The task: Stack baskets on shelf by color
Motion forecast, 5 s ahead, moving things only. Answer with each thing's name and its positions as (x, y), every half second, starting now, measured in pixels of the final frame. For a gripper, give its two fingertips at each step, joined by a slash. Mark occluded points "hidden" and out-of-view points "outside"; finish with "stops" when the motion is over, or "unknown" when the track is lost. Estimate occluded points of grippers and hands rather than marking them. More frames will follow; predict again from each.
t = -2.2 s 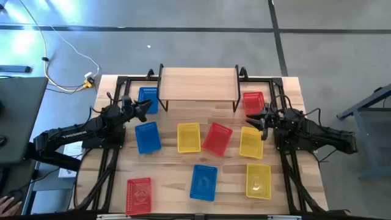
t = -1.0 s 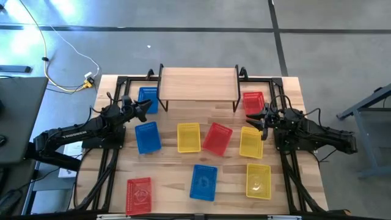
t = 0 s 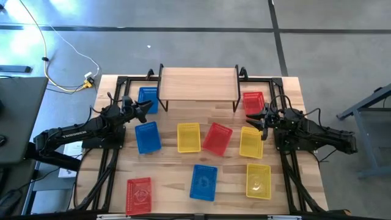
robot's left gripper: (152, 101)/(153, 103) (152, 101)/(153, 103) (152, 102)/(153, 103) (153, 102)/(154, 103) (153, 101)/(153, 103) (156, 119)/(156, 121) (155, 136)/(155, 140) (153, 148)/(154, 152) (153, 149)/(154, 153) (152, 151)/(152, 151) (157, 147)/(157, 147)

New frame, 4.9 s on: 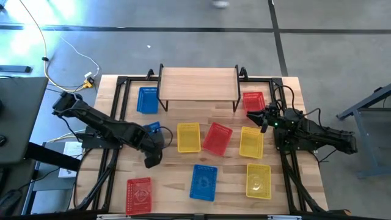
blue plastic basket: (151, 137) (164, 111) (172, 75) (172, 81) stops
robot's left gripper: (156, 149)/(156, 149) (166, 123)/(166, 123) (172, 90)/(172, 90) (173, 95)/(173, 95) (173, 95)/(173, 95) (172, 92)/(173, 95) (176, 94)/(176, 99) (172, 100)/(173, 104) (173, 110)/(173, 114) stops
robot's right gripper: (246, 115)/(247, 113) (246, 115)/(247, 113) (246, 115)/(247, 113) (246, 115)/(247, 113) (246, 115)/(247, 113) (249, 114)/(249, 112) (248, 112)/(248, 109) (239, 123)/(239, 120) (235, 134)/(236, 130) (224, 147)/(224, 142) (217, 157)/(217, 151)

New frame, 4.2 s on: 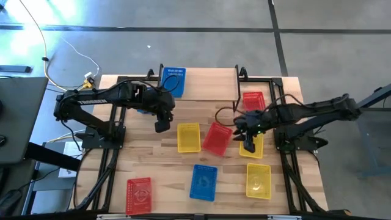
red plastic basket: (218, 139) (218, 139) (218, 139) (217, 139) (213, 138) (208, 133) (200, 106) (199, 86) (200, 82) stops
robot's right gripper: (232, 140)/(232, 136) (218, 150)/(219, 145) (215, 158)/(216, 152) (214, 157)/(215, 153) (216, 153)/(216, 153) (210, 145)/(210, 145) (203, 118)/(203, 118) (205, 96)/(205, 96) stops

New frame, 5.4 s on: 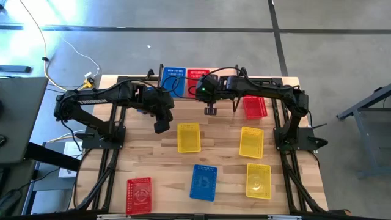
yellow plastic basket: (189, 137) (189, 137) (189, 137) (189, 137) (189, 137) (189, 137) (188, 141) (191, 137) (188, 126) (186, 122) (186, 122)
robot's left gripper: (170, 113)/(171, 117) (170, 113)/(171, 117) (166, 123)/(169, 126) (172, 131)/(175, 133) (176, 136)/(179, 137) (177, 137)/(180, 139) (180, 137)/(180, 137) (185, 133)/(185, 133) (179, 119)/(179, 119) stops
robot's right gripper: (203, 97)/(203, 96) (203, 99)/(204, 95) (204, 102)/(205, 98) (207, 109)/(207, 105) (207, 114)/(207, 110) (207, 116)/(207, 112) (207, 129)/(206, 125) (204, 140)/(203, 136) (197, 144)/(196, 140) (191, 144)/(190, 140) (190, 142)/(189, 140)

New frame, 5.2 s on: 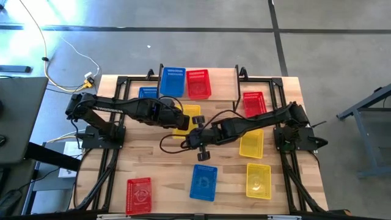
yellow plastic basket: (186, 122) (189, 127) (196, 116) (208, 89) (214, 83) (219, 83) (224, 82) stops
robot's left gripper: (176, 121)/(177, 121) (175, 120)/(179, 121) (179, 109)/(183, 112) (178, 92)/(182, 95) (171, 83)/(173, 87) (164, 76)/(167, 80) (162, 72)/(165, 75) (162, 73)/(166, 76) (163, 74)/(166, 77) (161, 85)/(164, 89) (167, 110)/(168, 114)
robot's right gripper: (190, 140)/(190, 139) (196, 141)/(196, 141) (201, 133)/(201, 133) (212, 105)/(212, 105) (224, 87)/(224, 87) (229, 86)/(229, 86) (228, 96)/(228, 96) (229, 94)/(229, 93) (229, 93)/(229, 89) (230, 110)/(231, 106) (226, 131)/(228, 127)

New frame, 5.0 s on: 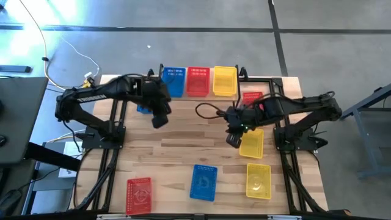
blue plastic basket: (203, 183) (203, 183) (203, 183) (203, 183) (204, 183) (205, 183) (201, 175) (190, 155) (178, 135) (176, 132) (175, 130)
robot's left gripper: (167, 110)/(168, 114) (179, 128)/(179, 133) (176, 132)/(176, 137) (165, 128)/(165, 133) (161, 123)/(161, 128) (163, 131)/(162, 137) (165, 144)/(164, 149) (168, 144)/(167, 150) stops
robot's right gripper: (226, 131)/(228, 127) (225, 133)/(226, 129) (219, 153)/(221, 150) (220, 170)/(222, 168) (215, 179)/(218, 177) (214, 179)/(217, 178) (208, 167)/(208, 167) (194, 142)/(194, 142) (188, 129)/(188, 129) (186, 126)/(186, 126) (185, 125)/(185, 125)

